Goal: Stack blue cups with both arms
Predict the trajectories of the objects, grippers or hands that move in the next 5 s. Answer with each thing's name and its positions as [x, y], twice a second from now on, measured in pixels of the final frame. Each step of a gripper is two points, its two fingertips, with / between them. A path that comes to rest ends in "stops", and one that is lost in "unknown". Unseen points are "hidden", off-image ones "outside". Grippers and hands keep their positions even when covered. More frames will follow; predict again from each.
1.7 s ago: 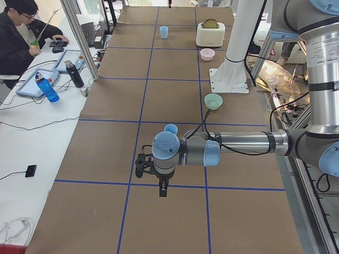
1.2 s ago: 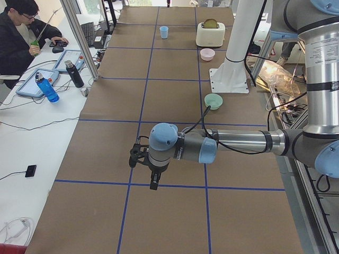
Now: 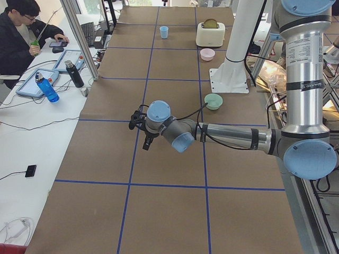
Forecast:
light blue cup: hidden hidden [171, 129] [171, 122] [170, 112] [169, 93] [167, 74] stops
robot's left gripper: [148, 147]/[154, 131] [158, 141]/[162, 128] [164, 140]/[168, 130] [169, 134]/[169, 133] [166, 114]/[166, 113] [161, 83]/[161, 82] [165, 73]/[165, 73] [166, 76]/[166, 76] [166, 76]/[167, 76] [164, 74]/[166, 68] [151, 78]/[155, 69]

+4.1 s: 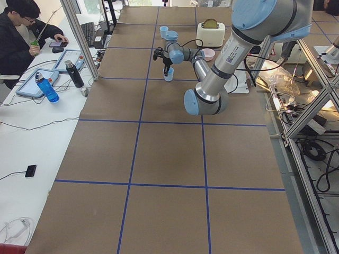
light blue cup: [164, 32] [164, 32] [164, 32] [164, 32] [164, 32] [164, 32] [164, 32] [164, 32] [163, 31] [157, 28] [156, 36]
robot's left gripper: [166, 77]/[167, 75] [162, 73]/[165, 65] [144, 85]/[149, 76] [130, 125]/[139, 113] [138, 178]/[147, 161] [146, 194]/[154, 176] [147, 195]/[155, 177] [146, 195]/[155, 177] [146, 195]/[155, 176] [152, 195]/[155, 175] [153, 195]/[155, 175]
robot's right gripper: [166, 7]/[164, 2] [165, 6]/[163, 2] [163, 6]/[162, 2] [162, 11]/[162, 8] [163, 18]/[163, 14] [164, 23]/[163, 18] [165, 28]/[164, 23] [166, 31]/[165, 27] [164, 29]/[164, 28] [158, 24]/[158, 23] [157, 34]/[157, 33]

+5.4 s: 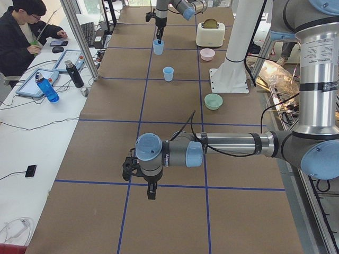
light blue cup: [158, 47] [166, 60] [167, 65] [168, 69] [168, 72] stops
robot's right gripper: [162, 48]/[162, 48] [168, 58]/[168, 58] [169, 62]/[169, 62] [171, 63]/[171, 63] [167, 65]/[169, 60] [159, 52]/[161, 46] [153, 29]/[152, 23] [158, 10]/[157, 4] [169, 3]/outside stops

